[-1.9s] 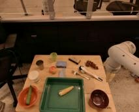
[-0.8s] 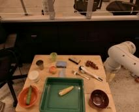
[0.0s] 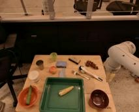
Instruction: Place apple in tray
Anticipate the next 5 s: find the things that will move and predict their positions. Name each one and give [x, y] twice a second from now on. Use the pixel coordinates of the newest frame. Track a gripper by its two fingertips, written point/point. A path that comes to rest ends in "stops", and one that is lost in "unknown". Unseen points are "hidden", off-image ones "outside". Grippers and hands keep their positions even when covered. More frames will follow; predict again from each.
robot's right gripper: [107, 82]/[102, 66] [107, 82]/[102, 66] [107, 82]/[102, 66] [104, 82]/[96, 67] [93, 82]/[79, 71] [91, 82]/[77, 72] [89, 80]/[74, 72] [79, 72]/[65, 67] [73, 71]/[59, 69] [73, 71]/[58, 70] [71, 70]/[57, 70]

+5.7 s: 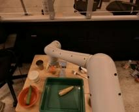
red-yellow apple: [53, 70] [53, 70] [53, 70] [54, 70] [53, 64] [52, 67] [54, 73] [56, 79] [57, 82] [58, 85] [58, 85]
robot's right gripper: [60, 70]/[46, 71] [58, 70]/[44, 73] [57, 70]/[45, 73] [54, 71]/[50, 72] [52, 67]/[52, 67] [52, 69]/[51, 69] [53, 74]/[52, 74] [55, 80]/[54, 80] [56, 85]/[55, 85] [57, 87]/[56, 87] [61, 86]/[52, 87]

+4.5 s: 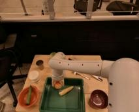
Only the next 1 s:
robot's right gripper: [57, 87]/[56, 87] [61, 86]/[52, 87] [64, 86]/[49, 87]

